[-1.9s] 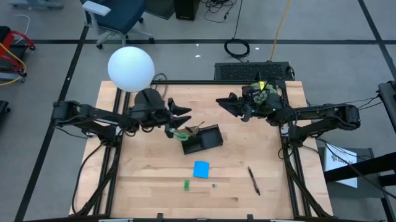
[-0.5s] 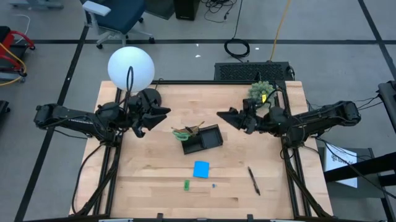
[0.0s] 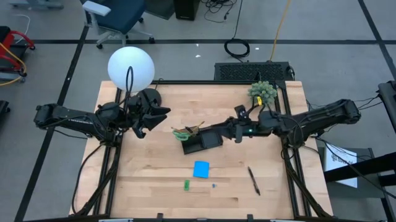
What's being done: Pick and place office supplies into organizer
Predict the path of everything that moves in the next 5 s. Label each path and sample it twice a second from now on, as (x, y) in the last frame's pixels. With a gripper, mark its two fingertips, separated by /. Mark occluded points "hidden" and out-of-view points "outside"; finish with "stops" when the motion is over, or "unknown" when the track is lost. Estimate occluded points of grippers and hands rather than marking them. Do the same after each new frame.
robot's right gripper: (211, 129)/(210, 127) (210, 133)/(212, 132) (219, 151)/(224, 149) (239, 167)/(246, 164) (255, 178)/(263, 175) (253, 180)/(259, 177) (250, 175)/(256, 172) (251, 175)/(258, 172) (249, 173)/(255, 171) stops

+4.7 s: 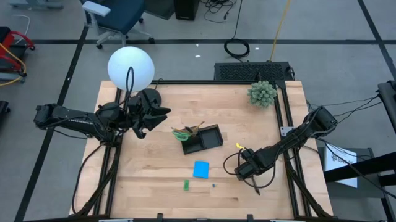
black pen: (254, 181) (254, 181) (254, 181) (254, 181) (244, 180) (226, 174) (208, 163) (202, 149) (196, 135) (195, 132) (194, 131)
robot's left gripper: (170, 111)/(167, 117) (170, 111)/(167, 117) (171, 111)/(167, 117) (170, 111)/(167, 117) (170, 111)/(167, 117) (170, 111)/(167, 117) (171, 112)/(167, 118) (169, 118)/(165, 126) (170, 122)/(169, 133) (171, 128)/(170, 135) (183, 135)/(183, 139)
robot's right gripper: (250, 175)/(255, 173) (249, 173)/(253, 172) (250, 172)/(251, 172) (250, 171)/(251, 171) (243, 173)/(244, 173) (222, 166)/(223, 166) (204, 152)/(204, 152) (197, 134)/(197, 134) (196, 124)/(196, 124) (196, 119)/(195, 119) (195, 121)/(195, 121)

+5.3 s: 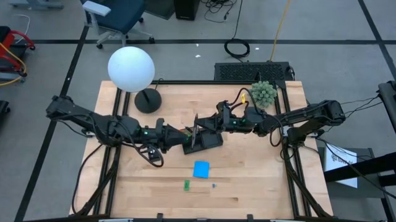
black pen: (194, 131) (194, 131) (194, 131) (194, 131) (194, 131) (193, 129) (186, 123) (179, 116) (180, 120) (184, 125) (186, 126)
robot's left gripper: (188, 138)/(188, 142) (193, 140)/(193, 144) (199, 140)/(199, 145) (199, 141)/(199, 144) (199, 142)/(199, 143) (198, 142)/(198, 142) (195, 130)/(196, 130) (187, 113)/(187, 115) (184, 112)/(184, 114) (188, 122)/(188, 124) (191, 119)/(192, 120)
robot's right gripper: (195, 121)/(195, 121) (195, 121)/(195, 121) (195, 121)/(195, 121) (195, 121)/(195, 121) (195, 120)/(195, 121) (195, 119)/(194, 120) (199, 110)/(196, 111) (204, 103)/(200, 103) (209, 100)/(205, 99) (212, 101)/(209, 100) (212, 102)/(209, 101)

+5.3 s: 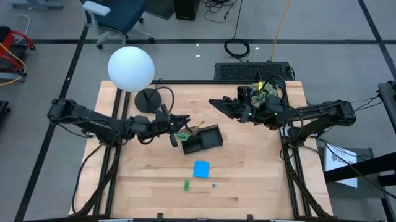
black pen: (186, 126) (189, 124) (193, 126) (197, 128) (197, 129) (194, 130) (192, 130) (190, 131) stops
robot's left gripper: (190, 118)/(191, 120) (191, 115)/(192, 117) (198, 121)/(198, 123) (201, 124)/(201, 125) (201, 125)/(201, 126) (201, 124)/(201, 126) (200, 121)/(201, 126) (198, 118)/(198, 124) (187, 115)/(186, 121) (179, 125)/(178, 133) (171, 127)/(171, 135)

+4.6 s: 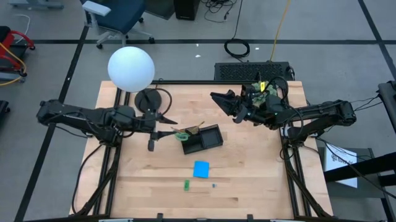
robot's left gripper: (178, 124)/(177, 133) (171, 130)/(171, 138) (178, 143)/(176, 150) (185, 147)/(186, 153) (174, 153)/(178, 156) (170, 163)/(175, 168) (176, 175)/(182, 178) (182, 183)/(189, 185) stops

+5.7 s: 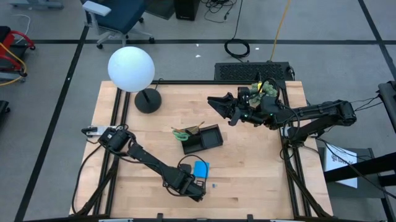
robot's left gripper: (187, 183)/(187, 183) (186, 183)/(188, 184) (181, 181)/(188, 182) (182, 180)/(186, 181) (184, 180)/(186, 181) (185, 180)/(187, 181) (186, 177)/(187, 178) (187, 170)/(188, 170) (188, 167)/(190, 168) (193, 156)/(194, 157) (195, 150)/(196, 151)

